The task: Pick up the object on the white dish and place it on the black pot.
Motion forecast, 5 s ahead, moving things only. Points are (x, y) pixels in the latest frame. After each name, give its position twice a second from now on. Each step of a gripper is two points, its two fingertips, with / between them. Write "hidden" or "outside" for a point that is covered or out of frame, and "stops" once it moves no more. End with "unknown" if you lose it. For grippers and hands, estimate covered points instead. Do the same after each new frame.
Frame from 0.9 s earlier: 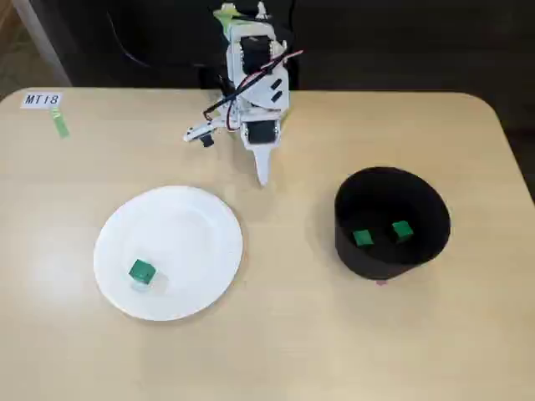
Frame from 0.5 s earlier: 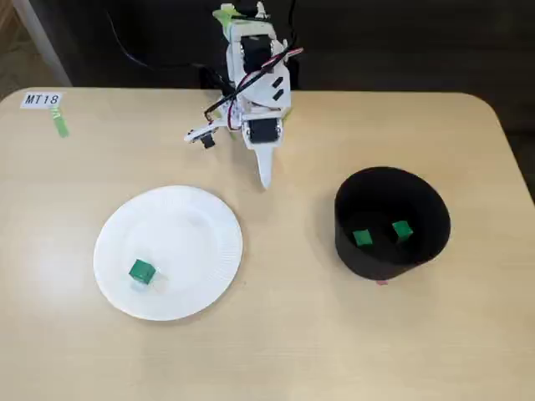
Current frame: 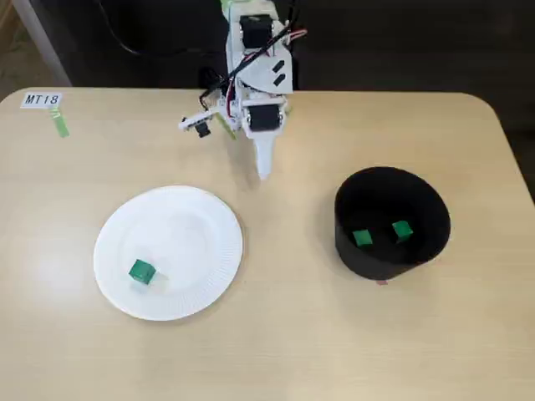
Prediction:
green cube: (142, 272) (142, 272) (142, 272) (142, 272) (142, 272) (147, 264) (146, 259) (220, 223) (334, 179) (388, 194) (394, 204)
gripper: (264, 179)/(264, 179) (232, 197)/(232, 197) (178, 200)/(178, 200) (155, 223)/(146, 235) (159, 234)/(131, 275) (155, 249)/(132, 285) (152, 255)/(145, 264) (150, 234)/(143, 243) (348, 166)/(355, 173) (381, 196)/(390, 205) (396, 197)/(407, 204)

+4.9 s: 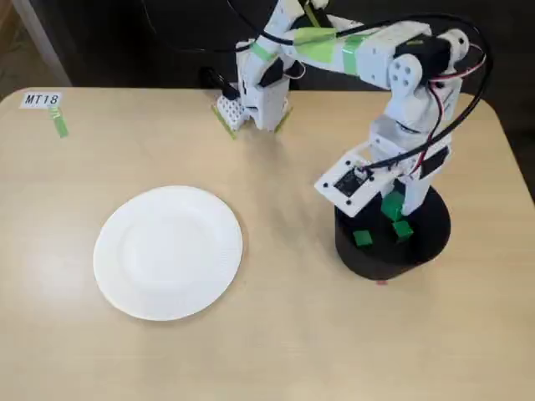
green cube: (394, 206) (395, 199) (394, 196) (390, 208) (385, 219) (392, 233) (402, 247) stops
gripper: (390, 201)/(400, 209) (401, 188)/(412, 195) (393, 188)/(404, 194) (377, 204)/(387, 210) (381, 217)/(391, 223) (379, 216)/(420, 236) (361, 183)/(361, 183) (270, 146)/(270, 146) (255, 151)/(255, 151) (259, 166)/(259, 166) (260, 176)/(260, 176)

